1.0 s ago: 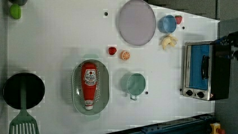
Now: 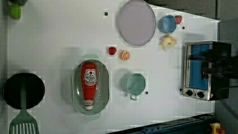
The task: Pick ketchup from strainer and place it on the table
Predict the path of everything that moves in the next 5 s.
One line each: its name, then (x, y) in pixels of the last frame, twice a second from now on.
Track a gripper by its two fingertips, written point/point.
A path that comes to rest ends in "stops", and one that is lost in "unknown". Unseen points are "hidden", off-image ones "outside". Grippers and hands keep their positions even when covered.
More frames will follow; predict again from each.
red ketchup bottle: (89, 84) (89, 84) (89, 84) (89, 84) (89, 85) (89, 86) (98, 86) (115, 80) (146, 60) (182, 51) (187, 57)
robot gripper: (189, 57)/(203, 70) (133, 77)/(139, 87) (92, 86)/(94, 92) (82, 82)/(84, 85) (80, 82)/(82, 84) (80, 82)/(82, 84) (87, 82)/(90, 84) (104, 75)/(107, 77) (134, 56)/(138, 58) (172, 46)/(175, 48) (179, 53)/(182, 54)

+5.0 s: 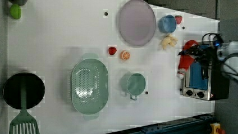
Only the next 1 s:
red ketchup bottle: (187, 58) (164, 66) (155, 71)
robot gripper: (178, 53)/(182, 55) (159, 61)/(163, 64) (161, 60)/(170, 67)

